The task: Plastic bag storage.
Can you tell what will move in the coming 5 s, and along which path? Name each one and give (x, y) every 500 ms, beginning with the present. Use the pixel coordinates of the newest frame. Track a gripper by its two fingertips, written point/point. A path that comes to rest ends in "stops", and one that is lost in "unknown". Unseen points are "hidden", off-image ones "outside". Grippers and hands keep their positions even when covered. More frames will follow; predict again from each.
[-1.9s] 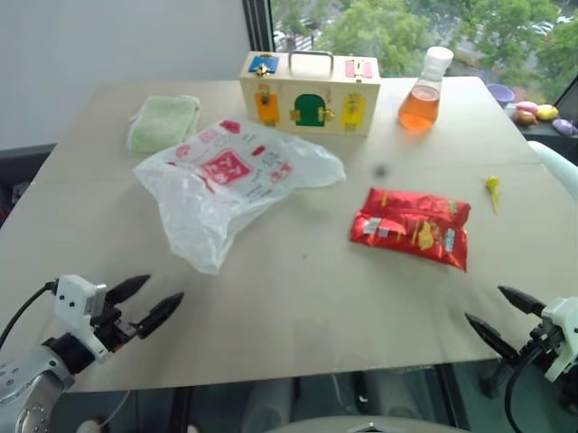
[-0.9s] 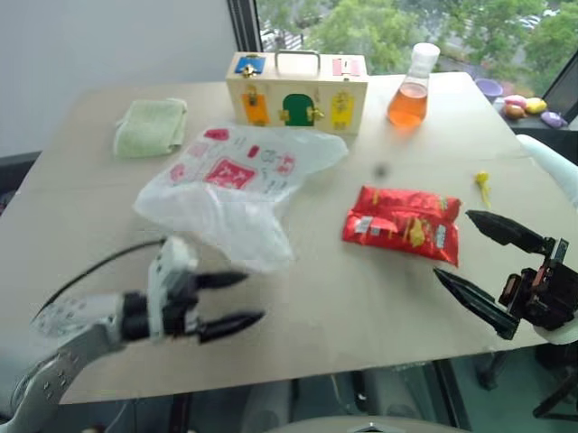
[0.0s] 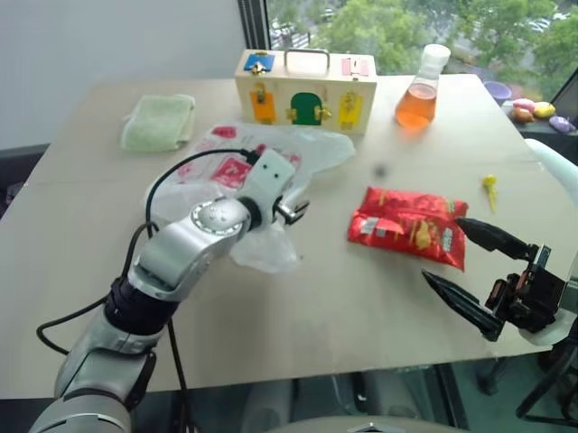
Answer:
white plastic bag with red print: (249, 188) (250, 188) (237, 182) (235, 181) (229, 182) (228, 180) (227, 178) (226, 175) (233, 181) (241, 186) (243, 190)
left gripper: (282, 185)/(307, 203) (269, 204)/(294, 219) (251, 179)/(260, 183) (257, 175)/(271, 181) (260, 187)/(276, 195) (252, 186)/(267, 194) (244, 186)/(257, 192) (235, 180)/(242, 184) (238, 162)/(245, 165) (242, 143)/(247, 146) (245, 144)/(250, 147)
right gripper: (421, 270)/(453, 219) (419, 262)/(454, 210) (406, 257)/(440, 206) (405, 267)/(437, 217) (407, 280)/(440, 229) (409, 278)/(441, 228) (411, 277)/(443, 227) (413, 276)/(444, 226) (436, 256)/(466, 230) (460, 237)/(488, 235) (436, 227)/(449, 227)

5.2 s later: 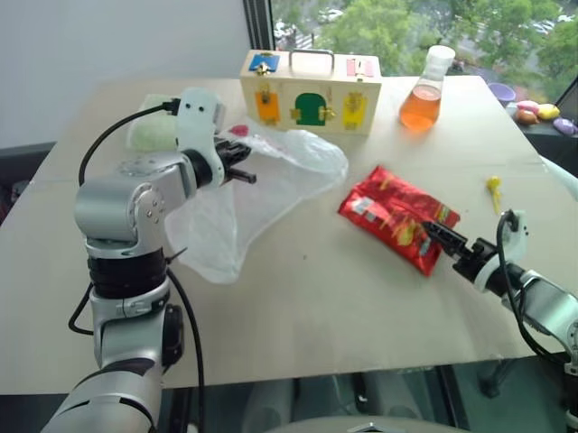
white plastic bag with red print: (244, 191) (239, 192) (240, 191) (242, 186) (255, 190) (274, 199) (280, 198) (286, 191) stops
red chip packet: (398, 218) (392, 215) (391, 212) (379, 222) (317, 206) (276, 195) (281, 183) (294, 185) stops
yellow lollipop: (493, 190) (488, 189) (488, 189) (488, 189) (484, 183) (484, 183) (484, 183) (485, 183) (483, 182) (464, 190) hidden
left gripper: (247, 146)/(251, 150) (244, 153)/(248, 157) (245, 148)/(249, 152) (250, 136)/(255, 140) (271, 146)/(275, 150) (293, 160)/(297, 164) (296, 166)/(300, 169) (282, 152)/(287, 155) (289, 144)/(294, 148) (279, 142)/(283, 146) (287, 141)/(291, 145)
right gripper: (422, 224)/(428, 223) (418, 226)/(423, 225) (401, 220)/(406, 217) (398, 231)/(403, 228) (328, 209)/(332, 206) (269, 186)/(272, 183) (284, 183)/(292, 172) (355, 196)/(379, 171) (476, 188)/(501, 181) (461, 200)/(467, 198) (372, 201)/(377, 198)

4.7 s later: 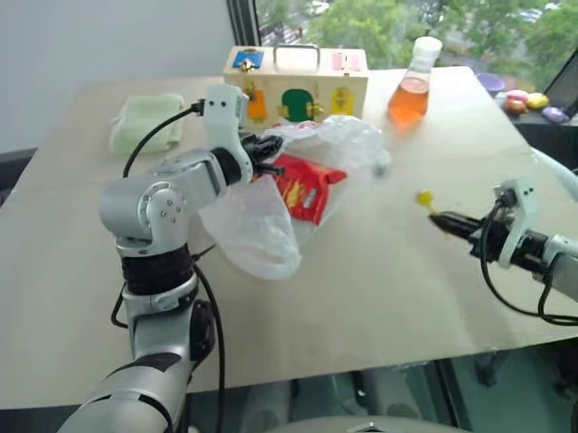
white plastic bag with red print: (284, 189) (291, 191) (290, 193) (281, 193) (284, 192) (290, 197) (292, 193) (294, 180) (315, 89) (340, 133) (350, 208)
red chip packet: (293, 184) (300, 186) (300, 186) (293, 186) (298, 184) (311, 186) (318, 187) (318, 185) (315, 122) (339, 150) (354, 197)
left gripper: (278, 138)/(283, 142) (292, 143)/(297, 147) (291, 143)/(296, 147) (277, 138)/(281, 142) (279, 148)/(286, 152) (268, 236)/(275, 248) (281, 249)/(286, 260) (315, 180)/(320, 182) (232, 26)/(236, 28) (244, 107)/(248, 108) (251, 231)/(262, 239)
right gripper: (429, 216)/(433, 214) (334, 191)/(340, 187) (308, 184)/(326, 168) (363, 187)/(393, 161) (378, 166)/(392, 157) (382, 165)/(387, 162) (382, 166)/(388, 162) (386, 160)/(391, 156) (467, 37)/(472, 36) (459, 124)/(464, 124) (432, 265)/(450, 255)

